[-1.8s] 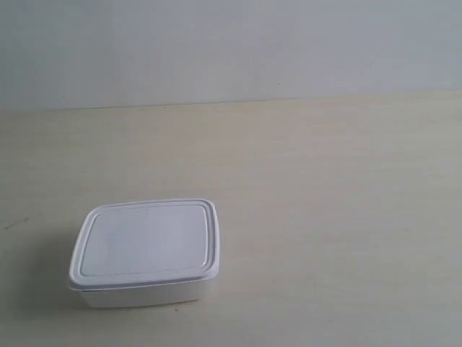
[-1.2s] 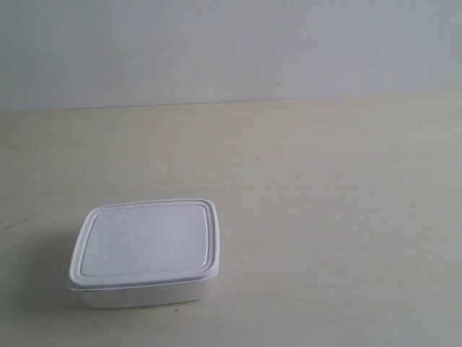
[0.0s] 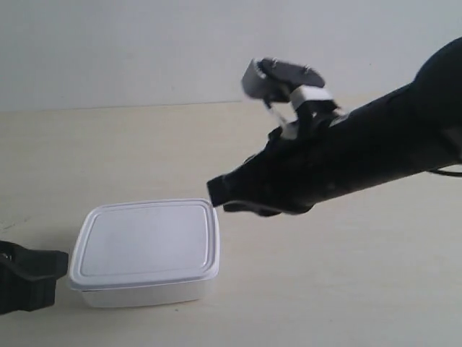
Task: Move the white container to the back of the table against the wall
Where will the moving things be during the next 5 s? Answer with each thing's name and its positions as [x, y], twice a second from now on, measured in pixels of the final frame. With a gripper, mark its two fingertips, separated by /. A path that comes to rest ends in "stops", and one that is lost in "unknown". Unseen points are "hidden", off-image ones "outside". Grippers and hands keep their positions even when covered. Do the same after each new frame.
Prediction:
white lidded container: [145, 252] [145, 252] [145, 252] [146, 249] [148, 239] [146, 226] [143, 213] [140, 200] [145, 193] [150, 185] [155, 176]
robot's left gripper: [66, 262]/[67, 262] [79, 296]/[80, 296] [115, 321]/[115, 321] [122, 309]/[123, 309] [141, 290]/[141, 290] [125, 274]/[125, 274] [132, 254]/[133, 254] [121, 232]/[121, 232] [131, 247]/[131, 247] [135, 233]/[136, 233] [136, 215]/[137, 215]
robot's right gripper: [222, 204]/[223, 204] [193, 290]/[194, 289] [198, 307]/[199, 307] [198, 295]/[199, 295] [201, 275]/[202, 275] [204, 261]/[205, 261] [189, 254]/[190, 254] [176, 229]/[177, 228] [174, 231]/[175, 231] [164, 226]/[165, 226] [179, 203]/[179, 203]

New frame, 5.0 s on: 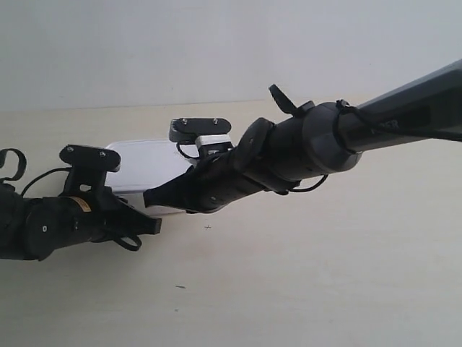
white lidded container: [155, 176] [157, 166] [160, 153] [163, 144] [167, 134] [169, 126] [169, 121] [170, 116] [173, 109] stops
robot's left gripper: [136, 215]/[137, 215] [133, 205]/[134, 205] [141, 182]/[142, 182] [141, 177]/[142, 177] [150, 164]/[151, 164] [161, 149]/[162, 149] [166, 148]/[166, 148] [168, 139]/[168, 139] [175, 126]/[176, 126] [180, 134]/[181, 134] [172, 133]/[172, 133]
robot's right gripper: [179, 203]/[179, 203] [169, 192]/[170, 192] [181, 182]/[182, 182] [180, 168]/[180, 168] [186, 158]/[187, 158] [193, 144]/[193, 144] [190, 127]/[191, 127] [175, 118]/[176, 118] [160, 100]/[161, 100] [156, 104]/[157, 104] [149, 108]/[150, 108]

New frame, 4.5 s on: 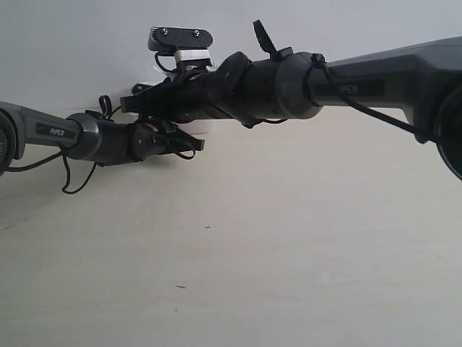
robot's left gripper: [180, 134]/[181, 134] [172, 133]/[172, 133] [110, 93]/[111, 93] outside outside outside outside outside outside outside outside
robot's right gripper: [156, 104]/[157, 104] [149, 108]/[150, 108] [158, 73]/[158, 73] outside outside outside outside outside outside outside outside

